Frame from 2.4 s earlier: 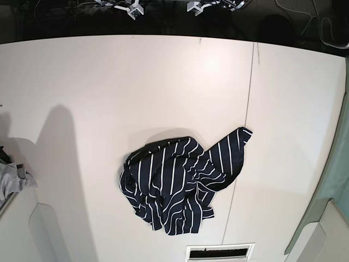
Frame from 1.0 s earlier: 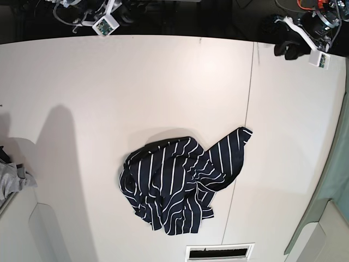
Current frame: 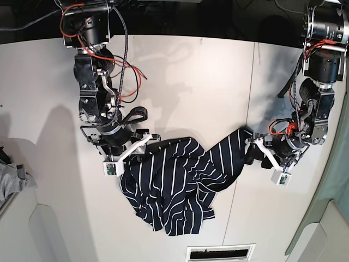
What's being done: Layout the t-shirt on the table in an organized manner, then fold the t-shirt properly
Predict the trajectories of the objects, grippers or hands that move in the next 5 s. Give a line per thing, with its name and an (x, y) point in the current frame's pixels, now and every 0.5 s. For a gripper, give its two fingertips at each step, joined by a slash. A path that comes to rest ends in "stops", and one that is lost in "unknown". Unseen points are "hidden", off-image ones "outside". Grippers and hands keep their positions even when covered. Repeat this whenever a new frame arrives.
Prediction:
navy striped t-shirt: (180, 179) (180, 180) (184, 183) (178, 195) (174, 195) (188, 165) (188, 165) (185, 166) stops
robot's left gripper: (258, 167)/(241, 162) (238, 162)/(221, 160) (237, 160)/(236, 160) (295, 207)/(294, 207) (306, 202)/(305, 202) (284, 130)/(275, 126) (292, 127)/(281, 123) (275, 127)/(271, 126) (286, 152)/(285, 151) (288, 149)/(287, 149) (283, 148)/(282, 148)
robot's right gripper: (143, 162)/(128, 161) (142, 165)/(128, 164) (136, 169)/(135, 170) (87, 225)/(86, 225) (52, 214)/(50, 213) (46, 168)/(30, 160) (43, 146)/(30, 136) (64, 163)/(55, 157) (60, 178)/(60, 178) (47, 169)/(37, 161) (64, 159)/(60, 156)

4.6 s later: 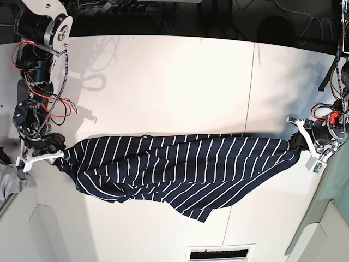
navy striped t-shirt: (183, 169) (183, 169) (176, 191) (196, 153) (202, 144) (201, 142) (201, 142) (201, 142) (201, 142) (201, 142) (203, 158)
robot's left gripper: (287, 149)/(286, 148) (283, 148)/(282, 148) (336, 188)/(335, 188) (347, 190)/(345, 190) (345, 191)/(344, 191) (341, 181)/(340, 180) (332, 172)/(331, 172) stops
robot's right gripper: (53, 167)/(43, 159) (63, 159)/(63, 158) (39, 210)/(39, 210) (22, 204)/(22, 204) (54, 195)/(48, 192) (116, 128)/(104, 125) (122, 143)/(110, 139) (117, 157)/(105, 153) (135, 155)/(123, 151) (135, 158)/(123, 154) (133, 156)/(132, 156)

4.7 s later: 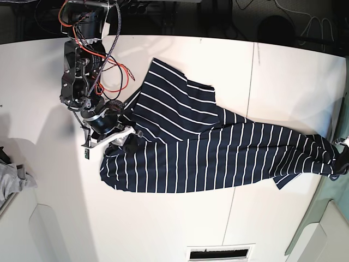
navy striped t-shirt: (201, 142) (206, 172) (211, 202) (214, 186) (211, 165) (206, 151) (193, 152) (176, 149) (182, 146) stops
robot's left gripper: (332, 174)/(331, 174) (339, 200)/(338, 199) outside outside outside outside outside (307, 236)/(305, 236) (309, 219)/(296, 218) (315, 158)/(303, 156) (329, 142)/(318, 142)
robot's right gripper: (132, 155)/(123, 152) (121, 187)/(120, 187) outside (81, 231)/(80, 231) (68, 166)/(67, 166) (61, 116)/(60, 116) (15, 168)/(14, 168) (34, 215)/(23, 208) (65, 179)/(55, 172) (84, 109)/(75, 103) (126, 104)/(115, 99)

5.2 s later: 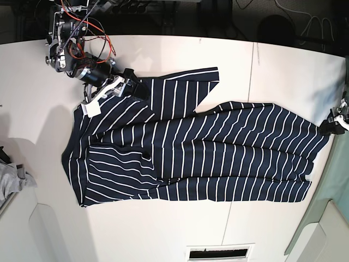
navy striped t-shirt: (182, 146) (182, 147) (183, 148) (170, 156) (184, 147) (189, 144) (189, 144) (189, 144) (189, 144) (189, 144) (179, 140)
robot's left gripper: (328, 135)/(317, 136) (306, 122)/(294, 124) (293, 127)/(292, 127) (321, 168)/(321, 167) (292, 147)/(292, 147) (287, 89)/(277, 85) (262, 75)/(252, 72) (268, 85)/(267, 85) (280, 69)/(266, 65) (273, 73)/(258, 69) (269, 77)/(268, 77)
robot's right gripper: (145, 102)/(134, 99) (163, 112)/(151, 108) (160, 112)/(159, 112) (78, 138)/(77, 138) (61, 139)/(61, 139) (60, 139)/(59, 139) (59, 139)/(59, 139) (59, 139)/(59, 139) (60, 139)/(59, 139) stops

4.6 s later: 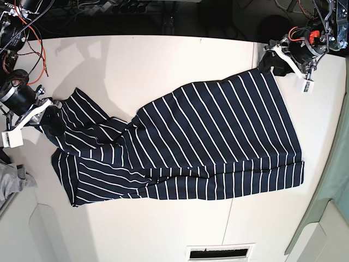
navy striped t-shirt: (189, 144) (177, 139) (165, 134) (166, 134) (166, 135) (166, 136) (167, 136) (172, 131) (167, 136) stops
robot's left gripper: (267, 73)/(252, 69) (286, 88)/(285, 88) (288, 102)/(287, 102) (271, 115)/(257, 110) (275, 94)/(262, 88) (270, 101)/(257, 98) (276, 104)/(276, 104) (282, 109)/(281, 109) (254, 139)/(238, 134) (284, 113)/(271, 110) (306, 123)/(292, 124)
robot's right gripper: (60, 138)/(60, 138) (52, 136)/(51, 136) (43, 142)/(42, 142) (67, 137)/(66, 137) (65, 138)/(64, 138) (65, 139)/(64, 139) (65, 138)/(64, 138) (64, 139)/(64, 139) (65, 137)/(64, 137) stops

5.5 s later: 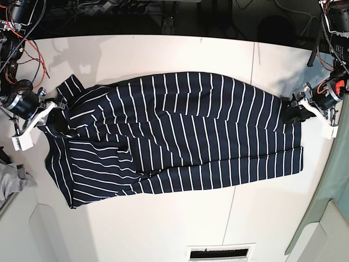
navy striped t-shirt: (167, 136) (167, 136) (163, 139) (159, 139) (159, 139) (159, 139) (159, 139) (159, 139) (161, 139) (162, 138) (164, 137)
robot's left gripper: (290, 123)/(279, 123) (287, 119)/(285, 119) (272, 166)/(271, 166) (207, 179)/(204, 178) (213, 180)/(202, 178) (224, 161)/(211, 157) (233, 162)/(219, 161) (217, 163)/(202, 163) (203, 161)/(202, 161) (198, 179)/(197, 179) (277, 128)/(276, 128)
robot's right gripper: (65, 134)/(64, 134) (64, 135)/(64, 135) (64, 135)/(63, 135) (64, 134)/(64, 134) (64, 134)/(64, 134) (66, 128)/(65, 128) stops

